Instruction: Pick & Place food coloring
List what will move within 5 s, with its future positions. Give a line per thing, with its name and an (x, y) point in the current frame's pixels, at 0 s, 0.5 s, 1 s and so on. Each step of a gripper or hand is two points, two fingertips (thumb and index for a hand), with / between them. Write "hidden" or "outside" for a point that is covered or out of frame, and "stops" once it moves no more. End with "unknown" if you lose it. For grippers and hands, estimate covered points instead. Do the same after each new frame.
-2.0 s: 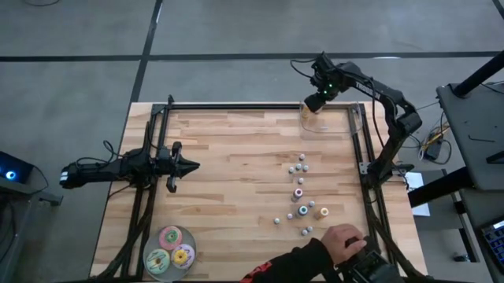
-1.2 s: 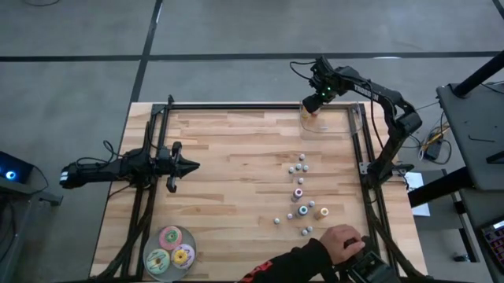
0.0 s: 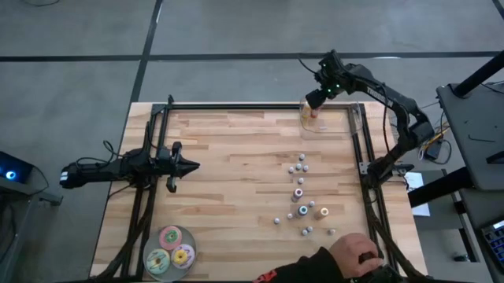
right gripper: (311, 104)/(324, 97) (306, 105)/(320, 96) (307, 105)/(319, 95) (308, 115)/(318, 102) (307, 139)/(315, 125) (309, 169)/(314, 154) (321, 194)/(321, 178) (332, 205)/(328, 190) (334, 210)/(328, 196) (330, 215)/(323, 202) (327, 218)/(319, 205)
human hand: (382, 261)/(376, 252) (380, 268)/(373, 261) (384, 279)/(379, 275) outside outside outside outside outside outside outside outside

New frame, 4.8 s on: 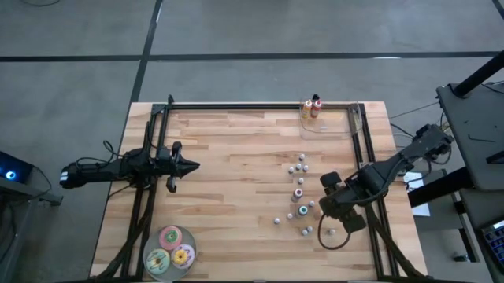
yellow food coloring bottle: (321, 214) (321, 214) (321, 214) (321, 214) (321, 214) (322, 212) (326, 201) (326, 178) (327, 154) (327, 132) (328, 121)
right gripper: (328, 217)/(320, 204) (326, 219)/(318, 206) (325, 219)/(317, 207) (325, 218)/(318, 208) (324, 217)/(319, 209) (325, 215)/(321, 208) (329, 203)/(325, 196) (328, 179)/(327, 172) (327, 155)/(329, 148) (327, 133)/(331, 126) (327, 122)/(332, 115)

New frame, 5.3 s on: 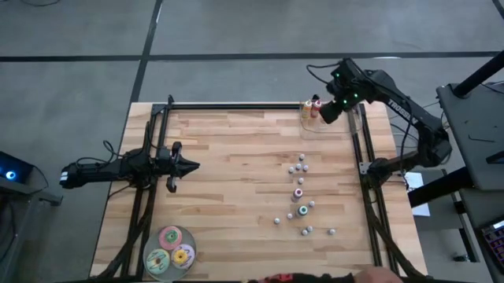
yellow food coloring bottle: (327, 116) (329, 107) (332, 104) (334, 105) (332, 106) (330, 107) (328, 108) stops
right gripper: (326, 116)/(332, 110) (327, 105)/(334, 100) (329, 101)/(337, 98) (331, 101)/(339, 99) (329, 102)/(337, 101) (327, 103)/(335, 103) (325, 104)/(333, 104) (323, 105)/(332, 105) (321, 105)/(332, 105) (321, 102)/(333, 102) (320, 103)/(333, 99)
human hand: (405, 281)/(401, 281) (403, 265)/(398, 258) (396, 251)/(392, 243) (393, 246)/(389, 239) (390, 245)/(386, 238) (388, 246)/(384, 239) (386, 246)/(383, 240) (384, 244)/(380, 238) (384, 244)/(380, 238) (392, 251)/(388, 244) (404, 267)/(399, 261)

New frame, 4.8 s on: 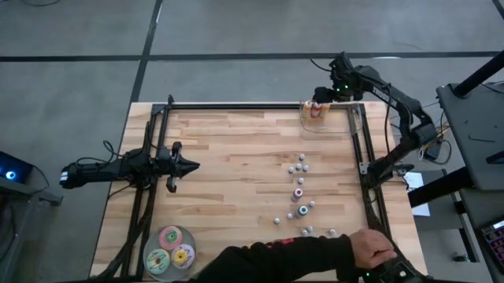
right gripper: (320, 101)/(334, 101) (320, 105)/(332, 96) (322, 111)/(330, 99) (317, 130)/(323, 116) (310, 153)/(314, 139) (303, 176)/(305, 161) (304, 188)/(303, 172) (301, 194)/(299, 179) (298, 200)/(295, 185) stops
human hand: (396, 255)/(391, 247) (412, 281)/(408, 276) outside outside outside outside outside outside outside outside outside

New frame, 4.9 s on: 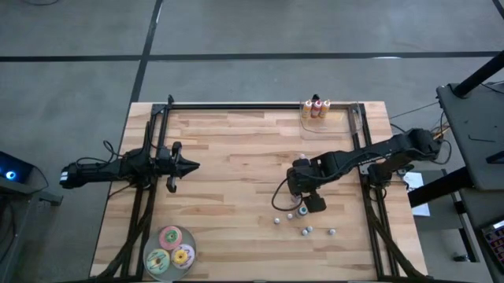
purple food coloring bottle: (297, 195) (297, 195) (297, 195) (295, 194) (295, 185) (301, 158) (310, 131) (320, 115) (331, 111) (338, 112) hidden
right gripper: (298, 201)/(295, 187) (298, 200)/(296, 188) (298, 197)/(296, 189) (297, 197)/(295, 189) (297, 186)/(295, 178) (301, 159)/(303, 151) (309, 131)/(313, 124) (318, 114)/(325, 109) (329, 109)/(336, 104) (336, 110)/(343, 105) (336, 117)/(343, 112)
human hand: outside outside outside outside outside outside outside (391, 281)/(386, 281) (405, 281)/(400, 277) (415, 280)/(407, 271) (416, 281)/(409, 281)

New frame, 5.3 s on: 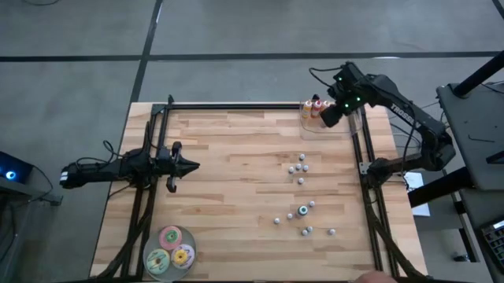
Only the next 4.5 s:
purple food coloring bottle: (325, 119) (313, 109) (310, 89) (326, 85) (334, 90) (340, 94) (340, 95) (340, 92) (342, 94) (340, 100)
right gripper: (324, 119)/(331, 113) (312, 108)/(318, 103) (310, 89)/(316, 83) (324, 83)/(332, 79) (331, 87)/(339, 85) (337, 91)/(345, 90) (337, 92)/(345, 91) (338, 89)/(346, 89) (339, 92)/(347, 90) (337, 99)/(344, 95)
human hand: (402, 281)/(396, 281) (400, 281)/(394, 280) (399, 263)/(391, 251) (408, 249)/(400, 237) (411, 246)/(403, 235) (414, 247)/(406, 237) (417, 251)/(409, 240) (422, 250)/(415, 239) (423, 248)/(416, 237) (417, 248)/(411, 237)

